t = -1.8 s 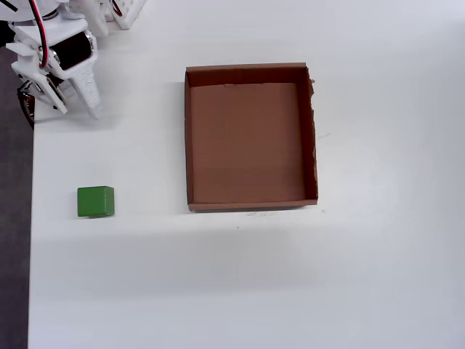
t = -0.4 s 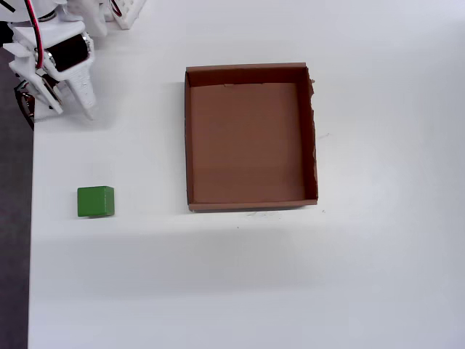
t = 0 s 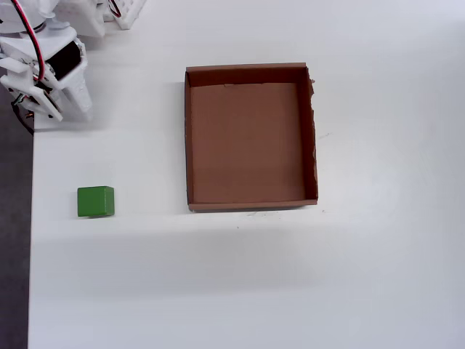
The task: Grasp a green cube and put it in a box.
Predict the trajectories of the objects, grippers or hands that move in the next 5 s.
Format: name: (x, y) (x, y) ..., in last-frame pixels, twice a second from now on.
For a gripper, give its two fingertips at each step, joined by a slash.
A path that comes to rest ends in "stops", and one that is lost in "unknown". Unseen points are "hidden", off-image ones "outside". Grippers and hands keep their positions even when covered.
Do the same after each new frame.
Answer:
green cube: (96, 201) (96, 201) (96, 201) (96, 201) (96, 202) (98, 202) (99, 201) (100, 196) (103, 193) (153, 169) hidden
gripper: (67, 108)/(73, 112) (59, 128)/(71, 134) (72, 155)/(89, 162) (81, 182)/(99, 188) (87, 189)/(105, 194) (91, 188)/(98, 189) (92, 187)/(94, 188) (92, 180)/(93, 180) (95, 176)/(95, 176) (139, 154)/(139, 154) (206, 119)/(206, 119)

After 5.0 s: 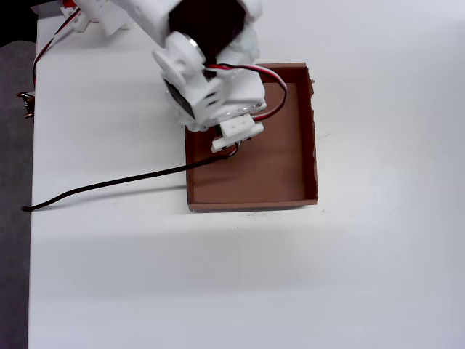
gripper: (206, 119)/(206, 119) (231, 126)/(231, 126) (219, 125)/(232, 122) (116, 122)/(132, 126) (80, 87)/(89, 94) stops

